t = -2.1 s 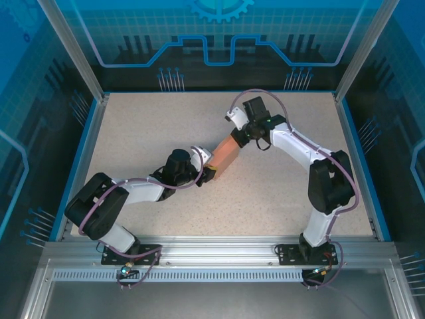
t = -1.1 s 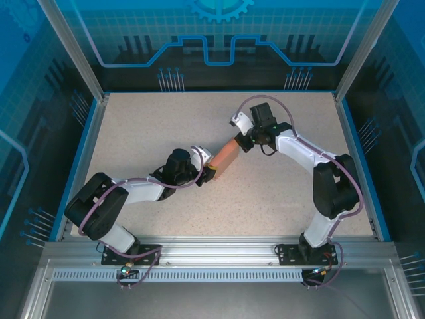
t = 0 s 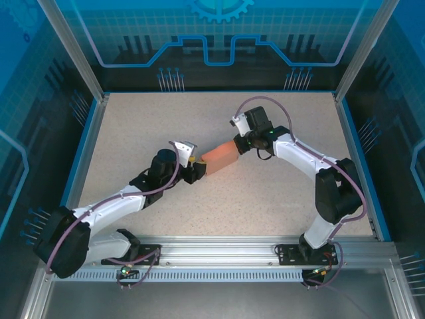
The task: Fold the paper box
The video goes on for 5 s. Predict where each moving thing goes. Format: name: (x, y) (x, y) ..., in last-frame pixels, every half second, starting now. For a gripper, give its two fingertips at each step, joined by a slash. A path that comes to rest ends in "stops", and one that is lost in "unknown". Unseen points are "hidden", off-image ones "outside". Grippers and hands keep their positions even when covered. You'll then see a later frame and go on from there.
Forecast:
robot's left gripper: (195, 158)/(205, 164) (197, 157)/(203, 160) (199, 159)/(200, 159) (199, 158)/(200, 158) (202, 157)/(202, 156) (203, 156)/(203, 156) (203, 155)/(203, 155) (202, 159)/(206, 158) (194, 156)/(206, 155) stops

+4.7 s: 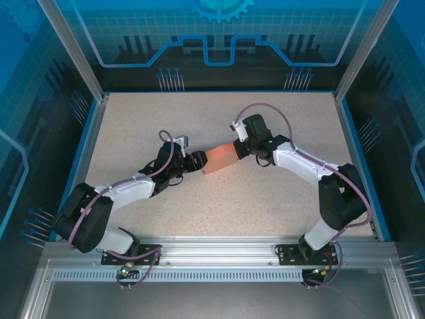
robot's right gripper: (238, 144)/(238, 144) (238, 144)/(238, 144) (238, 144)/(238, 144) (237, 148)/(241, 146) (237, 140)/(247, 135) (232, 139)/(240, 136) (235, 146)/(241, 144) (234, 148)/(241, 146) (234, 147)/(242, 145) (234, 150)/(240, 148) (231, 150)/(237, 149)

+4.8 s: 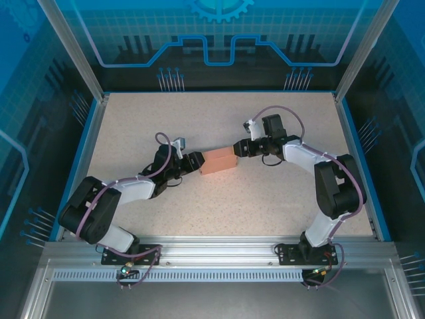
pink paper box: (218, 160) (218, 158) (218, 153) (217, 148) (216, 142) (216, 139) (215, 131) (216, 138) (217, 146) stops
robot's left gripper: (196, 160)/(203, 157) (197, 158)/(203, 156) (195, 138)/(201, 134) (197, 134)/(203, 130) (196, 142)/(203, 138) (197, 137)/(205, 133) (198, 132)/(205, 128) (200, 145)/(208, 142) (198, 153)/(207, 150) (185, 146)/(197, 143) (147, 139)/(170, 135)
robot's right gripper: (233, 150)/(239, 149) (230, 148)/(236, 148) (229, 133)/(235, 132) (229, 127)/(235, 127) (229, 139)/(235, 138) (227, 128)/(234, 127) (227, 123)/(234, 122) (230, 141)/(237, 140) (229, 151)/(237, 151) (240, 139)/(252, 135) (261, 137)/(285, 131)

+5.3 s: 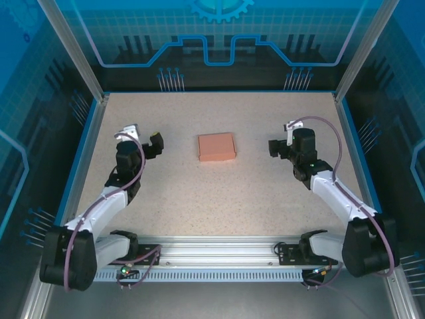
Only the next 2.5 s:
robot's left gripper: (132, 139)/(155, 134) (132, 144)/(155, 141) (138, 151)/(159, 149) stops
robot's right gripper: (275, 141)/(299, 138) (273, 150)/(296, 146) stops

